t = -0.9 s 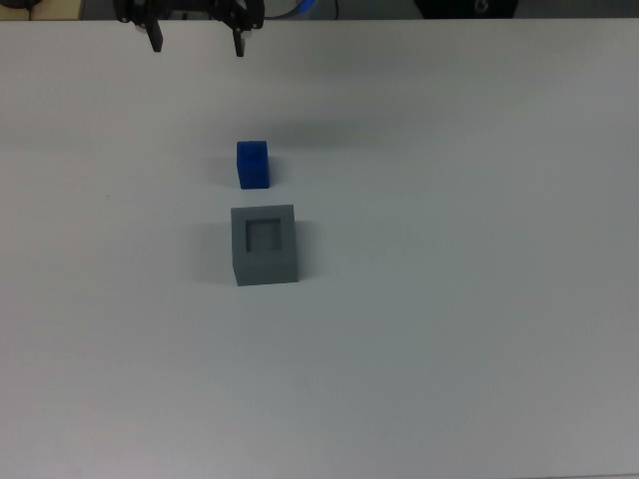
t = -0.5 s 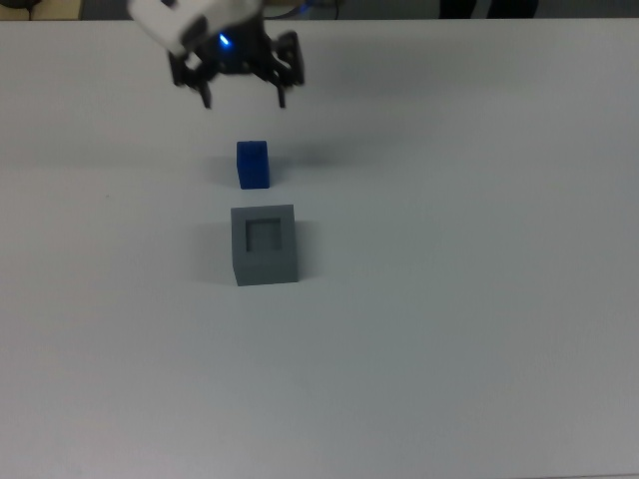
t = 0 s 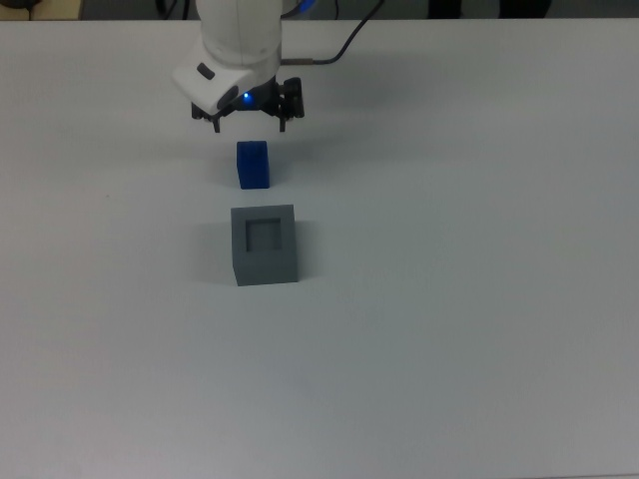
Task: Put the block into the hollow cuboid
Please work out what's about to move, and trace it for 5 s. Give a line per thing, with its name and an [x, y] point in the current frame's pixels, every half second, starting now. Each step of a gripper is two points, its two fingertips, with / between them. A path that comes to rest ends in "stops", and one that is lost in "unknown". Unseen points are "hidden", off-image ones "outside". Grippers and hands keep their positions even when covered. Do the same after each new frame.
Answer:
blue block: [253, 165] [253, 165] [246, 152] [238, 152] [249, 206] [267, 225] [269, 227] [264, 225] stops
gripper: [223, 129]/[281, 128] [224, 150]/[278, 149] [236, 153]/[266, 153] [220, 127]/[255, 126] [228, 195]/[262, 194] [248, 211]/[283, 208] [252, 211]/[286, 210] [246, 207]/[280, 206] [237, 204]/[287, 206] [218, 111]/[287, 116] [199, 38]/[273, 44]

